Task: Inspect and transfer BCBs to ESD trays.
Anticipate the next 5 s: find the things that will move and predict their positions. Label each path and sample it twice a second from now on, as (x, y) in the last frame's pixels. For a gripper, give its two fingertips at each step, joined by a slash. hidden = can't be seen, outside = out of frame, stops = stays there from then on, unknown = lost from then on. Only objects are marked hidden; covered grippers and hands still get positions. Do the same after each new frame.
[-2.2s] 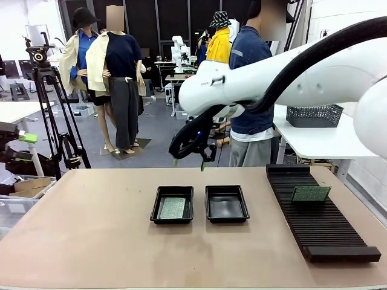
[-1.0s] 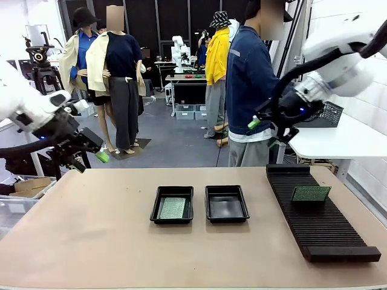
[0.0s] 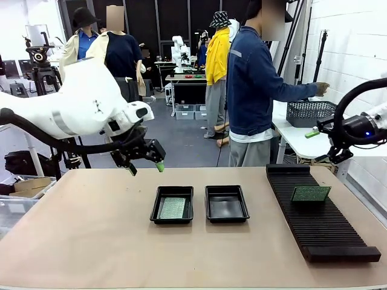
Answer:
robot's left gripper: (162, 170)/(136, 173) (167, 184)/(141, 185) (167, 188)/(142, 189) (165, 198)/(140, 198) (166, 206)/(141, 206) (167, 206)/(143, 207) (166, 206)/(143, 207) (163, 207)/(149, 208) (157, 208)/(155, 208) stops
robot's right gripper: (315, 161)/(306, 138) (323, 169)/(319, 145) (326, 173)/(322, 149) stops

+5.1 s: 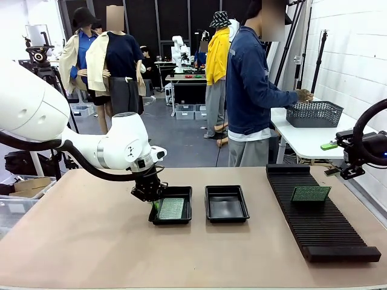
black plastic tray: (171, 205) (165, 205) (160, 204) (154, 204) (127, 205) (102, 204) (81, 205) (75, 203) stops
green circuit board: (171, 208) (165, 208) (160, 208) (154, 207) (130, 208) (108, 208) (87, 208) (82, 207) stops
robot's left gripper: (156, 208)/(156, 208) (156, 208)/(156, 208) (151, 207)/(150, 207) (139, 207)/(139, 207) (112, 206)/(111, 206) (86, 207)/(85, 207) (65, 207)/(64, 207) (59, 205)/(59, 205) (63, 201)/(59, 202) (67, 190)/(52, 194) (69, 181)/(47, 190)

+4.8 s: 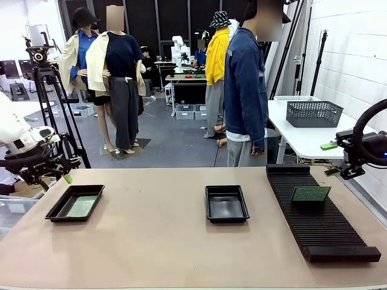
robot's left gripper: (68, 183)/(47, 190) (70, 181)/(47, 190) (70, 181)/(47, 190) (70, 181)/(47, 190) (72, 178)/(50, 188) (57, 145)/(45, 167) (28, 131)/(31, 157) stops
robot's right gripper: (325, 174)/(322, 150) (325, 174)/(322, 150) (325, 174)/(322, 150) (325, 174)/(322, 150) (325, 174)/(322, 150) (325, 174)/(322, 150) (325, 174)/(322, 150) (325, 174)/(322, 150) (325, 174)/(322, 150) (325, 170)/(321, 147) (322, 156)/(316, 143)

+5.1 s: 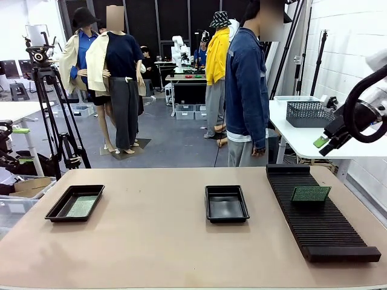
robot's right gripper: (321, 155)/(315, 146) (319, 155)/(322, 162) (312, 165)/(322, 180) (312, 167)/(322, 184) (311, 172)/(320, 188) (306, 179)/(315, 194) (305, 179)/(313, 194) (305, 178)/(313, 192) (305, 182)/(312, 194) (308, 187)/(310, 191) (309, 190)/(309, 190)

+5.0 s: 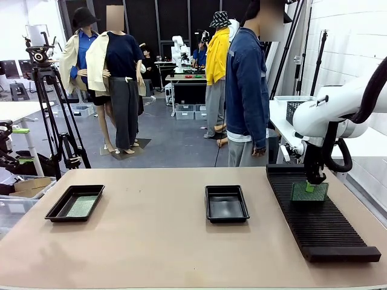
green circuit board: (310, 192) (310, 192) (312, 178) (314, 163) (301, 162) (288, 161) (267, 165) (245, 171) (226, 179) (220, 189) (220, 192)
robot's right gripper: (309, 190)/(309, 190) (309, 189)/(309, 190) (311, 176)/(311, 177) (313, 161)/(313, 162) (300, 160)/(299, 160) (288, 155)/(287, 155) (266, 165)/(265, 165) (244, 169)/(243, 168) (227, 176)/(226, 176) (221, 185)/(221, 184) (222, 188)/(221, 187)

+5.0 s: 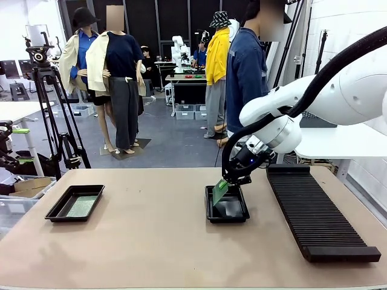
green circuit board: (220, 192) (221, 194) (221, 194) (221, 195) (222, 200) (224, 205) stops
robot's right gripper: (222, 188)/(221, 187) (223, 190)/(222, 190) (223, 190)/(222, 189) (223, 190)/(222, 190) (228, 194)/(218, 187) (242, 189)/(221, 178) (252, 187)/(229, 179) stops

